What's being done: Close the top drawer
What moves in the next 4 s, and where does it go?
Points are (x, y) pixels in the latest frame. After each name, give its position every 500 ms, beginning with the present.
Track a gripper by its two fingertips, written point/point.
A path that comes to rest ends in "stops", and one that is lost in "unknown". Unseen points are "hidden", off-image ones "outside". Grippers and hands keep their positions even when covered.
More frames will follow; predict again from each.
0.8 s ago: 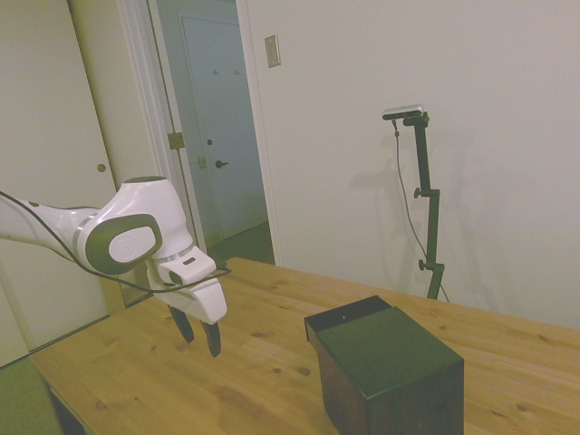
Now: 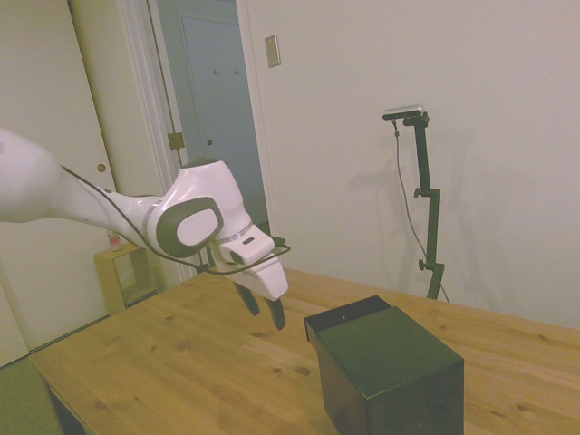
gripper: (280, 324)/(258, 311) (321, 302)/(301, 290) (333, 304)/(313, 290) (330, 306)/(314, 294) (329, 305)/(323, 300) (324, 309)/(324, 308) (323, 317)/(323, 317) (328, 325)/(328, 325) (324, 330)/(324, 330)

